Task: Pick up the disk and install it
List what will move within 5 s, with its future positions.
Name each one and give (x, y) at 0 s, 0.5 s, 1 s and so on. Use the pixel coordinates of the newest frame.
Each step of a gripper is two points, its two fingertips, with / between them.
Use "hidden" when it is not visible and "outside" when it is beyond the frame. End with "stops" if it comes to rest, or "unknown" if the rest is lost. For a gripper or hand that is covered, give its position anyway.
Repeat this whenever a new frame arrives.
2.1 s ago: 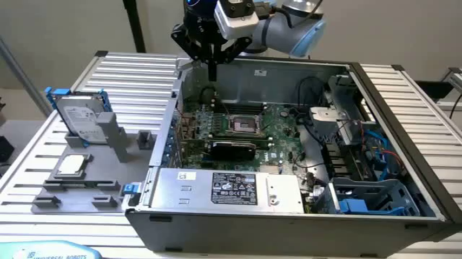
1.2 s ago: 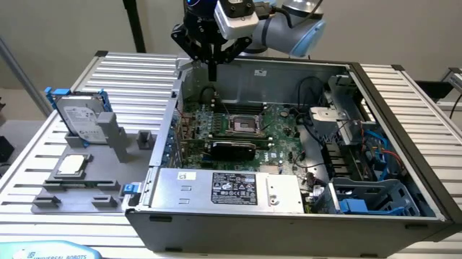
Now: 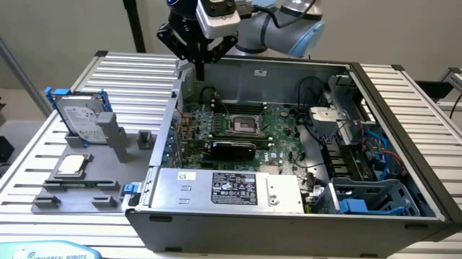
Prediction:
gripper: (205, 80)/(204, 80) (192, 79)/(192, 79) (180, 79)/(180, 79) (168, 78)/(168, 78) (156, 78)/(155, 78) (144, 77)/(143, 77) (132, 76)/(131, 76) (120, 75)/(119, 75) (108, 75)/(108, 75) (97, 74)/(96, 74) (86, 74)/(85, 74)

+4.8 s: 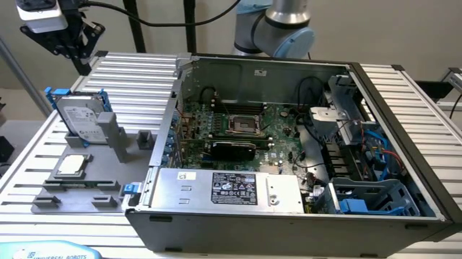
gripper: (90, 74)/(90, 74) (79, 74)/(79, 74) (68, 74)/(67, 74) (57, 74)/(57, 74) (54, 75)/(54, 75) stops

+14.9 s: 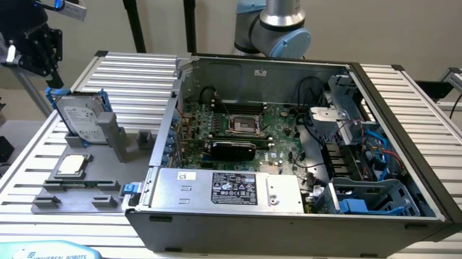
gripper: (59, 88)/(58, 88) (60, 87)/(60, 87) (61, 86)/(61, 86) (64, 83)/(58, 90) (66, 80)/(56, 93) (68, 82)/(57, 97) (69, 85)/(57, 100) (70, 89)/(58, 104) (72, 92)/(61, 107) (73, 95)/(63, 110) (75, 98)/(64, 113)

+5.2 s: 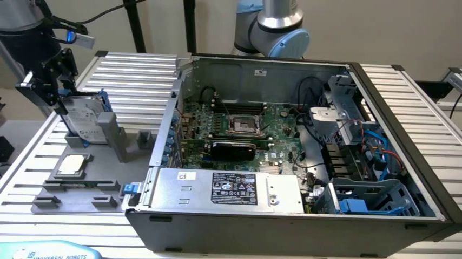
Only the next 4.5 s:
gripper: (75, 99)/(65, 114) (76, 99)/(65, 114) (76, 100)/(65, 115) (77, 100)/(66, 115) (77, 100)/(67, 115) (77, 102)/(68, 115) (76, 104)/(70, 113) (75, 106)/(70, 113) stops

